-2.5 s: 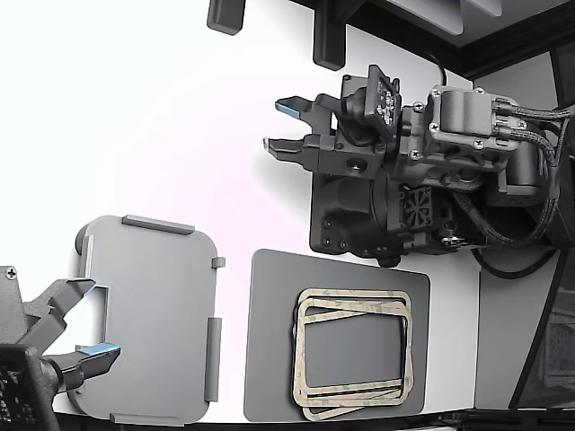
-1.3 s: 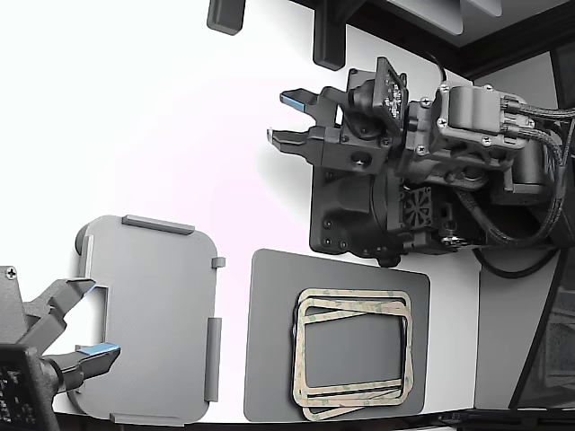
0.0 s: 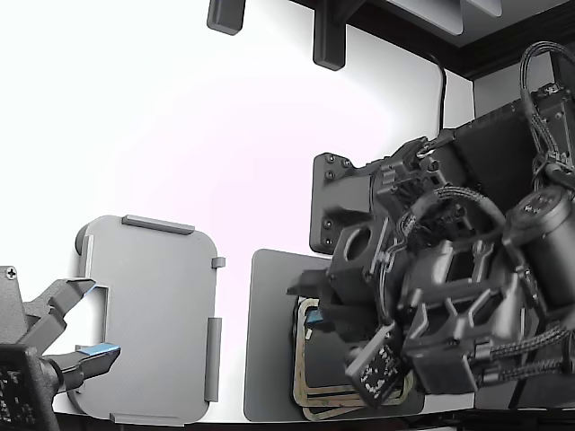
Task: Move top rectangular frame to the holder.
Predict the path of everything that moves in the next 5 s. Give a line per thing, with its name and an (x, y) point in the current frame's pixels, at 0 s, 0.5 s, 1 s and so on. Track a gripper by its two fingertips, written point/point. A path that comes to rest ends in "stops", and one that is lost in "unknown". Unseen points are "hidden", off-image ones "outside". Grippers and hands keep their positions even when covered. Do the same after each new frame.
tan rectangular frame: (352, 352) (352, 352) (352, 352) (352, 352) (352, 352) (352, 352) (352, 352) (351, 360) (344, 370) (335, 380) (271, 369)
right gripper: (305, 323)/(287, 291) (308, 346)/(290, 326) (312, 369)/(292, 361) (311, 371)/(292, 366) (310, 368)/(291, 363) (307, 364)/(291, 359) (301, 359)/(294, 357) (300, 357)/(295, 355) (299, 346)/(295, 344) (298, 332)/(293, 330) (255, 295)/(252, 290)

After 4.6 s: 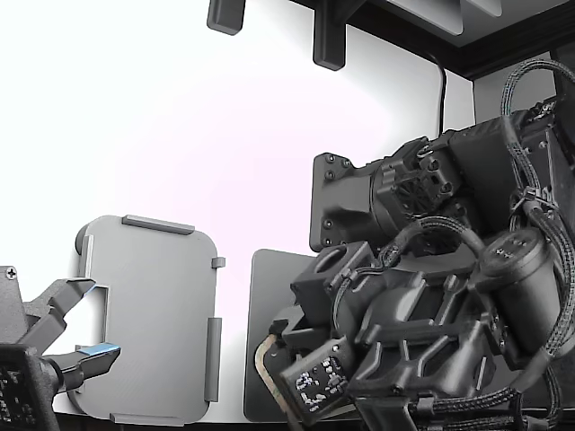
tan rectangular frame: (333, 383) (255, 365) (194, 344) (167, 328) (158, 323) (156, 322) (155, 321) (155, 321) (155, 321) (153, 321) (149, 321)
right gripper: (297, 330)/(293, 327) (244, 286)/(242, 281) (195, 254)/(194, 248) (172, 237)/(171, 232) (164, 232)/(163, 227) (161, 232)/(160, 227) (159, 232)/(158, 226) (159, 232)/(158, 226) (158, 232)/(157, 226) (156, 229)/(157, 228) (152, 222)/(155, 233)

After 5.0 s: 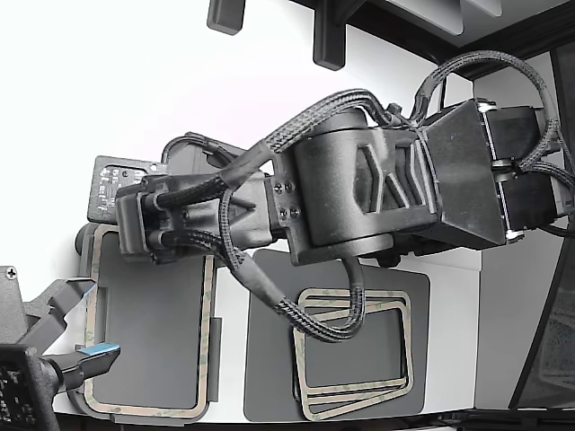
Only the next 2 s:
right gripper: (152, 222)/(155, 233) (146, 163)/(138, 188) (216, 118)/(203, 156) (257, 111)/(246, 152) (274, 110)/(263, 149)

